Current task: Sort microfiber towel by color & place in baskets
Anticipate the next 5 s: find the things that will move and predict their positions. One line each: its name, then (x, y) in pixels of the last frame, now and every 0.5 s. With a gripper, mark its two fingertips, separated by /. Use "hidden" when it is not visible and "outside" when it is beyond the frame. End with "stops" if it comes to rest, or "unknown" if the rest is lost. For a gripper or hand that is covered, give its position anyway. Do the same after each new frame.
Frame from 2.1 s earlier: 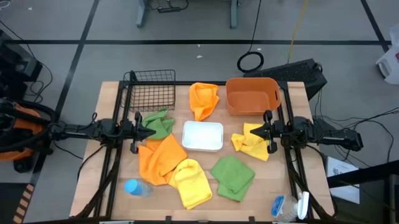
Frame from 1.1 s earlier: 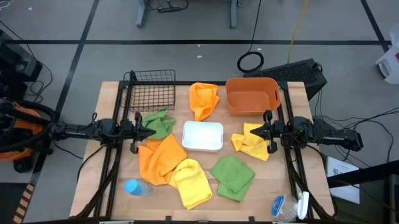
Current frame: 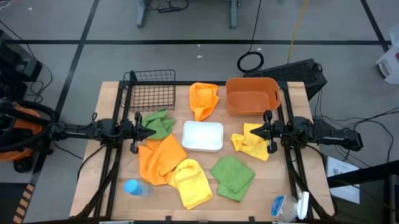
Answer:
robot's left gripper: (156, 132)/(156, 133) (156, 132)/(156, 133) (156, 132)/(156, 133) (156, 132)/(156, 133) (156, 132)/(156, 133) (156, 132)/(156, 133) (156, 132)/(156, 133) (156, 132)/(156, 132) (156, 130)/(156, 130) (152, 125)/(152, 126) (154, 121)/(154, 121)
robot's right gripper: (250, 132)/(250, 132) (250, 132)/(250, 132) (250, 132)/(250, 132) (250, 132)/(250, 132) (253, 129)/(253, 129) (256, 123)/(256, 123) (247, 121)/(247, 121) (243, 122)/(243, 122) (240, 125)/(240, 125) (237, 127)/(237, 127) (233, 130)/(233, 130)

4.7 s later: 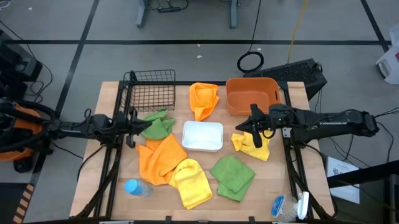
robot's left gripper: (152, 123)/(152, 124) (157, 120)/(157, 120) (169, 120)/(169, 120) (178, 124)/(178, 125) (182, 129)/(182, 129) stops
robot's right gripper: (235, 128)/(235, 128) (232, 131)/(232, 131) (234, 133)/(234, 133) (237, 135)/(237, 135) (239, 138)/(239, 138) (242, 142)/(242, 142) (245, 141)/(246, 138) (250, 143)/(254, 136) (252, 149)/(254, 137) (253, 152)/(256, 138) (249, 153)/(251, 139)

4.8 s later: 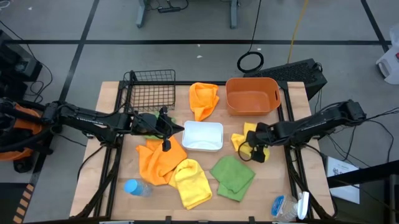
yellow microfiber towel: (252, 141) (250, 141) (246, 141) (245, 140) (244, 139) (242, 139) (240, 140) (239, 141) (235, 138) (230, 134) (223, 147)
robot's left gripper: (184, 128)/(184, 129) (184, 128)/(184, 129) (185, 130)/(185, 131) (186, 133)/(186, 134) (186, 133)/(186, 134) (186, 133)/(186, 134) (186, 137)/(186, 138) (192, 135)/(192, 136) (199, 143)/(199, 146) (204, 139)/(202, 153) (201, 144)/(197, 166)
robot's right gripper: (251, 152)/(253, 139) (247, 154)/(250, 140) (244, 151)/(247, 139) (246, 148)/(249, 135) (242, 143)/(246, 129) (241, 144)/(244, 133) (241, 142)/(241, 141) (237, 143)/(237, 142) (234, 138)/(235, 138) (227, 138)/(227, 138) (221, 156)/(221, 156)

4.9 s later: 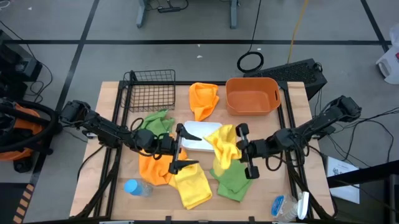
yellow microfiber towel: (225, 146) (214, 154) (215, 154) (214, 154) (212, 153) (211, 153) (210, 156) (209, 149) (211, 145) (211, 150) (212, 157)
robot's left gripper: (202, 141)/(198, 162) (200, 155)/(195, 177) (201, 150)/(200, 173) (205, 145)/(206, 168) (208, 153)/(206, 175) (208, 159)/(206, 173) (207, 162)/(207, 167) (205, 157)/(204, 176) (208, 149)/(208, 167) (210, 150)/(210, 152) (209, 159)/(209, 159)
robot's right gripper: (223, 155)/(223, 155) (213, 161)/(213, 160) (213, 161)/(213, 161) (212, 158)/(212, 158) (211, 159)/(211, 158) (209, 155)/(209, 154) (209, 155)/(209, 155) (208, 151)/(208, 151) (208, 149)/(208, 148) (208, 153)/(208, 150) (213, 166)/(214, 151)

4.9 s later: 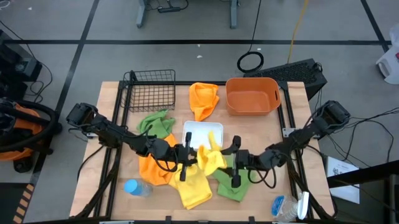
yellow microfiber towel: (211, 157) (213, 157) (215, 157) (214, 155) (215, 153) (211, 152) (204, 133) (200, 126) (198, 129) stops
robot's left gripper: (209, 159)/(209, 160) (209, 158)/(209, 159) (209, 162)/(209, 162) (211, 147)/(210, 155) (202, 143)/(202, 155) (186, 138)/(188, 150) (177, 128)/(180, 140) (168, 115)/(174, 125) (185, 121)/(188, 133) stops
robot's right gripper: (213, 165)/(214, 153) (209, 166)/(212, 146) (208, 166)/(208, 146) (207, 155)/(207, 153) (208, 151)/(209, 150) (206, 150)/(206, 149) (201, 130)/(201, 129) (198, 123)/(198, 122) (196, 127)/(197, 127) (202, 128)/(202, 128) (201, 131)/(201, 130)

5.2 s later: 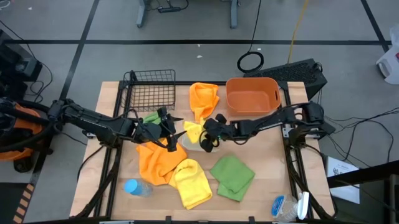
yellow microfiber towel: (198, 131) (199, 133) (201, 134) (201, 135) (202, 134) (203, 136) stops
robot's left gripper: (184, 119)/(187, 131) (183, 121)/(186, 133) (184, 122)/(186, 134) (183, 126)/(185, 138) (183, 132)/(184, 144) stops
robot's right gripper: (201, 132)/(202, 131) (201, 136)/(204, 130) (204, 140)/(208, 131) (201, 137)/(202, 136) (200, 137)/(201, 136) (208, 137)/(208, 136) (213, 138)/(213, 138) (213, 137)/(213, 137) (208, 156)/(209, 151) (201, 176)/(204, 166) (192, 178)/(196, 167)

